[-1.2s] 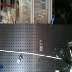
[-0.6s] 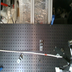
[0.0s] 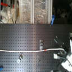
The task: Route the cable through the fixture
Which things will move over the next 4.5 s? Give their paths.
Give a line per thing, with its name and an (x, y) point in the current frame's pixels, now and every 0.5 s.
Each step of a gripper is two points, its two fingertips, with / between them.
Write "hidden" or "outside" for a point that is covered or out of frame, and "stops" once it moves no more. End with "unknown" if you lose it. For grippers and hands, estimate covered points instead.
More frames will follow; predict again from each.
white cable with red mark: (34, 51) (31, 52) (30, 50) (31, 49) (30, 49) (30, 49) (30, 48) (30, 49) (29, 49) (29, 49)
robot gripper: (66, 53)/(65, 54) (62, 49)/(60, 50) (59, 49)/(58, 50) (60, 51)/(59, 52) (60, 51)/(59, 52) (60, 50)/(59, 51) (60, 49)/(58, 50) (59, 47)/(58, 48) (58, 46)/(56, 47) (57, 44)/(55, 46)

